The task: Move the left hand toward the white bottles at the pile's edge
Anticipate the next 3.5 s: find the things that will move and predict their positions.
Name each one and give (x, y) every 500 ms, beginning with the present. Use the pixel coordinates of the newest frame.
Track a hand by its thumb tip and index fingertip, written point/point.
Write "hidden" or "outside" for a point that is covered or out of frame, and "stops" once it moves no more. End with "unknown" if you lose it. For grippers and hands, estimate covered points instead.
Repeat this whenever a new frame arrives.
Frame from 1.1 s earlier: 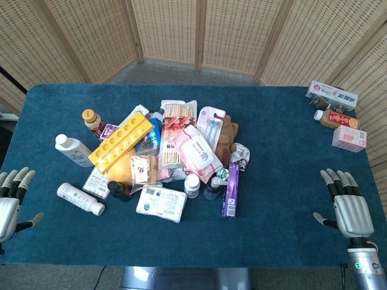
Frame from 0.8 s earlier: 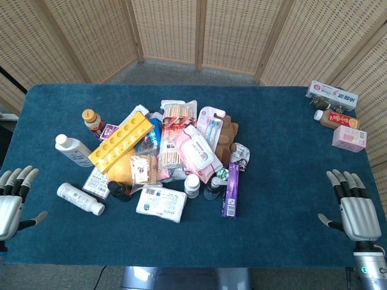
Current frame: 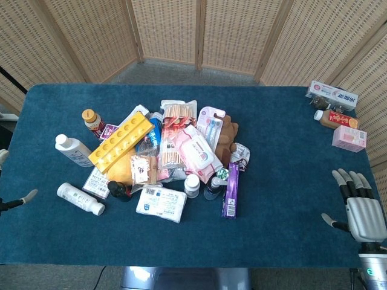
large white bottle with blue text: (75, 151) (75, 151) (75, 151) (75, 151) (75, 152) (72, 155) (56, 142) (47, 135)
left robot hand: (36, 191)/(8, 152) (40, 175)/(10, 140) (62, 164)/(37, 129) (76, 166)/(53, 131) (86, 165)/(66, 133) (85, 163)/(67, 145) (72, 148)/(57, 133) (65, 140)/(51, 125)

